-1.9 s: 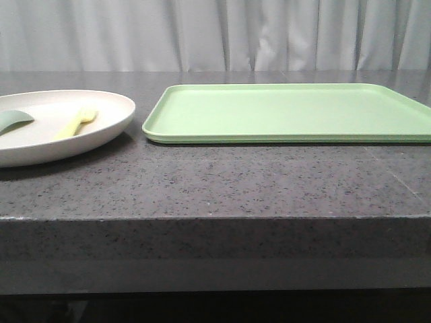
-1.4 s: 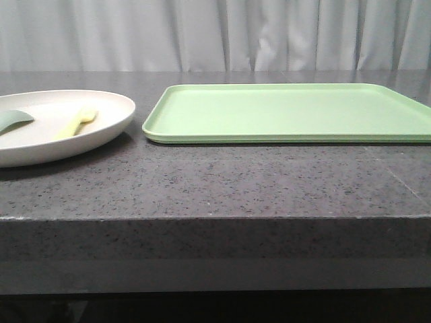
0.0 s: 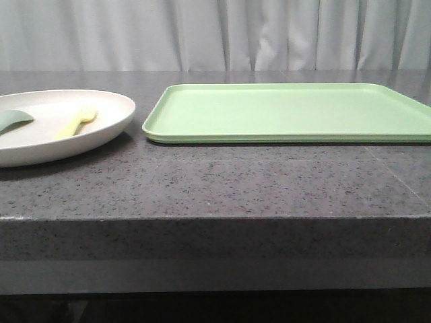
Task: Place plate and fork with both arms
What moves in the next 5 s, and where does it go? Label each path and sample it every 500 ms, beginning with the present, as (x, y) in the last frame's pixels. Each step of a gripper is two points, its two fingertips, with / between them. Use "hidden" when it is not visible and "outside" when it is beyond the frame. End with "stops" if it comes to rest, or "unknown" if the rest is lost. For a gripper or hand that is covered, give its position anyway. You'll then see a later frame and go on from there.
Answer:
cream round plate: (38, 127) (38, 127) (38, 127) (38, 127) (38, 127) (38, 127) (38, 127) (43, 125) (47, 123) (52, 121) (111, 97)
yellow plastic fork: (75, 125) (75, 125) (75, 125) (75, 125) (75, 125) (75, 125) (75, 124) (79, 123) (83, 122) (88, 122) (146, 98)
gray-green plastic spoon: (4, 125) (4, 125) (4, 125) (4, 125) (4, 125) (4, 125) (5, 124) (9, 122) (13, 120) (17, 117) (77, 96)

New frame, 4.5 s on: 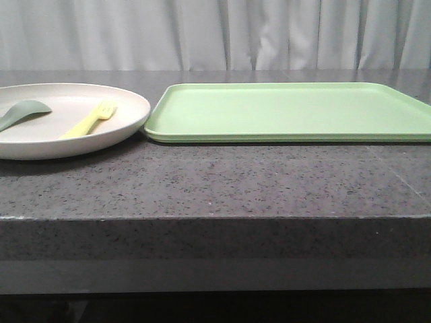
cream round plate: (52, 121) (112, 97) (171, 73) (247, 79) (294, 96) (291, 99) (293, 102) stops
yellow plastic fork: (88, 122) (146, 98) (204, 75) (275, 82) (318, 100) (315, 102) (317, 104) stops
gray-green plastic spoon: (17, 117) (77, 96) (138, 75) (209, 81) (253, 97) (252, 99) (255, 101) stops
robot's left gripper: outside outside (66, 52)/(68, 51) (182, 80)/(184, 79) (208, 93)/(210, 92) (208, 91)/(210, 91) (210, 94)/(227, 85) (179, 61)/(206, 45) (168, 6)/(168, 6) outside outside

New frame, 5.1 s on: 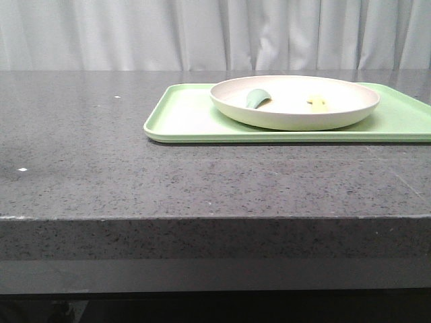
yellow plastic fork: (318, 104) (318, 104) (318, 104) (318, 104) (314, 102) (311, 89) (349, 70) (398, 64) (397, 89) (398, 104) (401, 111)
robot's right gripper: outside outside (321, 37)/(366, 46) (296, 98)/(337, 104) (308, 102)/(327, 105) (312, 100)/(319, 101) (344, 36)/(351, 38) (397, 69)/(404, 69) (395, 97)/(402, 97) (395, 101)/(410, 100) (395, 82)/(422, 81)

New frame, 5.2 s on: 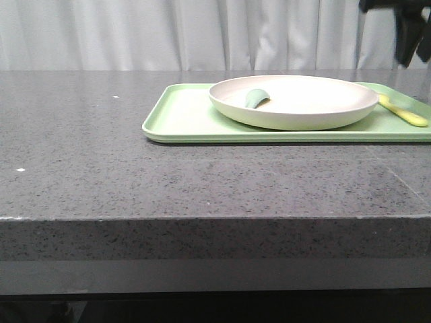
robot's right gripper: (407, 53)/(426, 53) outside outside outside stops

